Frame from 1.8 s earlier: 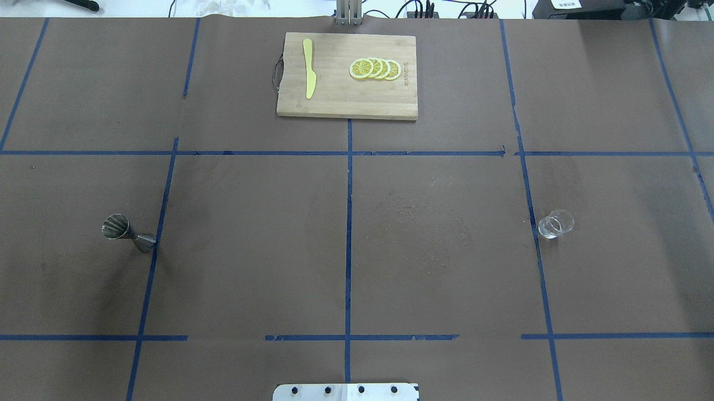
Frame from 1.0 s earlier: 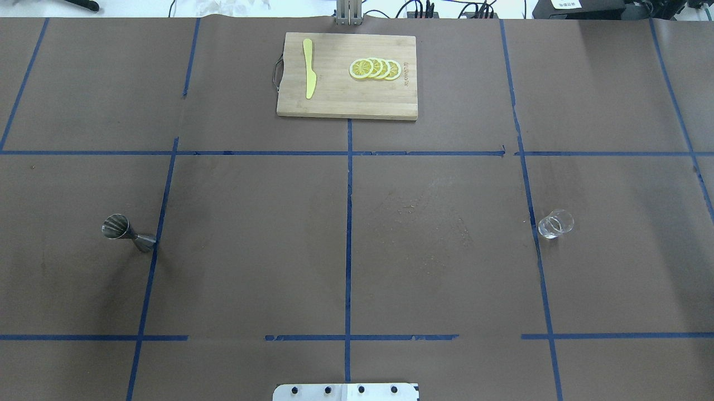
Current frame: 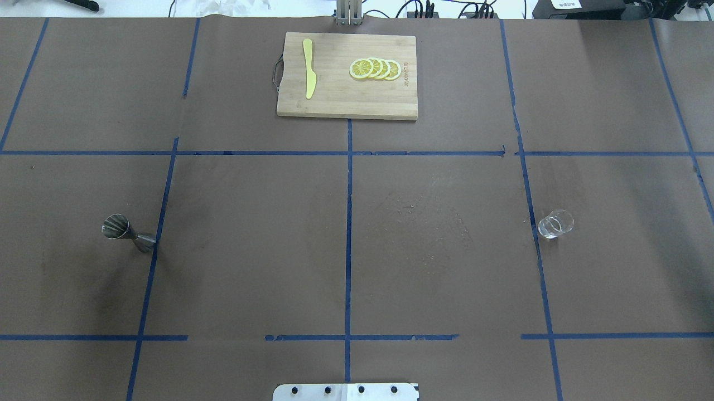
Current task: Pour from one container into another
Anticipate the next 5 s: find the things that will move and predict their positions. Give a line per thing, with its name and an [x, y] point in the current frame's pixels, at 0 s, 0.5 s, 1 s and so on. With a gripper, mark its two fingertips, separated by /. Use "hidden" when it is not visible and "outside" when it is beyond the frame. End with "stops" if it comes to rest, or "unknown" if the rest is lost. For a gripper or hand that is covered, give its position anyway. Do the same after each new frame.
robot's left gripper: outside outside outside outside outside/[29, 143] [44, 148]/[81, 166] [77, 184]/[118, 198] [80, 212]/[122, 224] [90, 220]/[131, 231] [102, 226]/[142, 238] [110, 229]/[149, 241]

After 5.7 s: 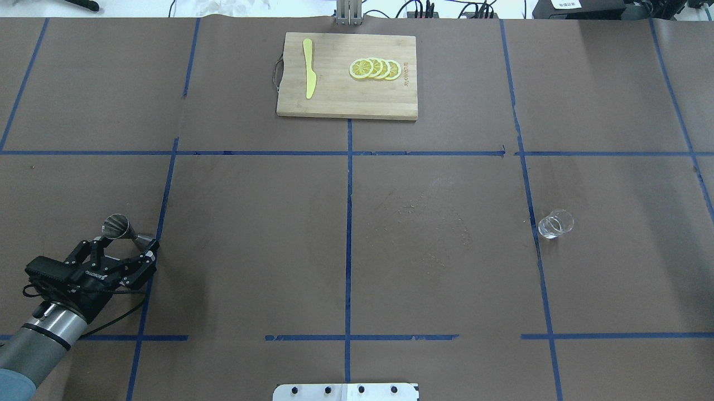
steel jigger: [127, 233] [127, 233] [127, 233] [127, 233] [127, 233] [127, 233] [127, 233] [127, 233] [126, 231] [123, 228] [116, 220]
robot's left gripper: [120, 231]/[159, 243] [122, 232]/[157, 242] [117, 232]/[151, 242] [120, 231]/[149, 240] [122, 231]/[147, 238] [123, 231]/[147, 238] [128, 231]/[145, 236] [129, 231]/[145, 235] [131, 231]/[140, 233] [128, 227]/[137, 230] [123, 217]/[131, 222]

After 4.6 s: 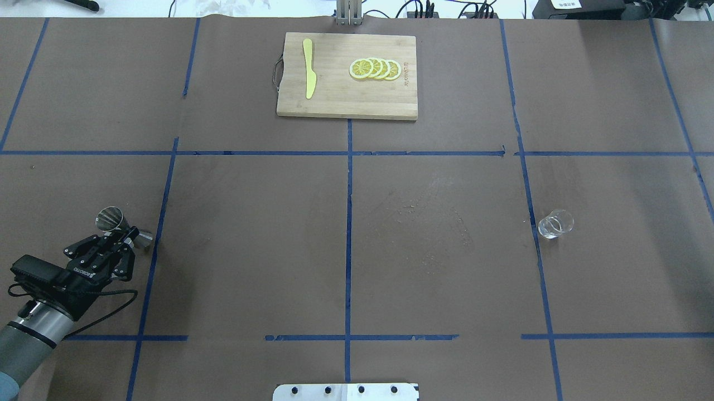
steel jigger: [123, 227] [117, 217] [124, 198] [193, 173] [275, 154] [335, 154] [356, 158] [355, 156] [351, 154] stops
robot's left gripper: [127, 225]/[136, 229] [124, 215]/[132, 220] [133, 194]/[139, 202] [196, 172]/[199, 182] [284, 153]/[285, 163] [341, 155]/[344, 165] [359, 160]/[361, 170] [356, 157]/[359, 167] [351, 155]/[354, 165] stops
robot's right gripper: outside outside outside outside outside outside outside [652, 141]/[696, 146] [599, 165]/[642, 171] [556, 192]/[600, 196] [548, 207]/[592, 210]

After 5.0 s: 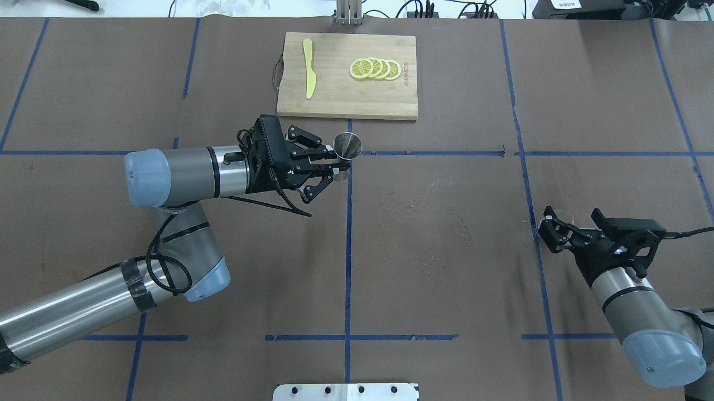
small clear glass cup: [556, 225] [556, 225] [556, 225] [556, 225] [557, 225] [561, 225] [560, 225] [561, 224] [556, 220] [541, 212] [501, 186]
robot's right gripper: [548, 207]/[592, 210] [543, 212]/[586, 214] [532, 213]/[575, 215] [534, 214]/[577, 215] [539, 216]/[580, 217] [543, 216]/[575, 217] [540, 217]/[572, 218] [544, 216]/[566, 217] [540, 212]/[563, 213] [527, 207]/[551, 204] [485, 188]/[509, 182]

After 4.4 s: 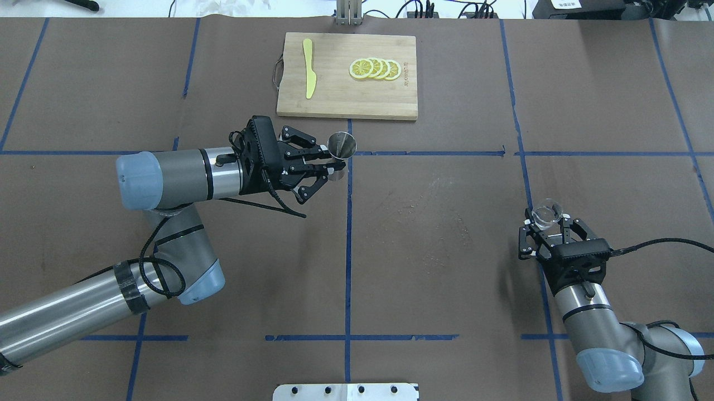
steel jigger: [340, 154] [337, 155] [334, 156] [334, 160] [337, 165] [339, 169] [341, 168] [343, 167] [347, 169] [349, 172] [350, 175]
small clear glass cup: [546, 215] [506, 190] [467, 164] [440, 148] [426, 141] [416, 136] [408, 140] [395, 148] [388, 151] stops
robot's left gripper: [343, 155]/[346, 165] [341, 157]/[344, 166] [337, 159]/[340, 169] [335, 165]/[338, 175] [338, 171]/[341, 181] [341, 171]/[344, 181] [342, 170]/[345, 179] [344, 169]/[348, 178] [348, 171]/[352, 180] [352, 176]/[355, 185] [353, 177]/[356, 187]
robot's right gripper: [529, 208]/[552, 205] [490, 191]/[514, 185] [452, 164]/[476, 156] [416, 142]/[442, 132] [408, 140]/[433, 129] [407, 139]/[432, 127] [404, 144]/[429, 131] [389, 152]/[412, 137] [383, 154]/[406, 139] stops

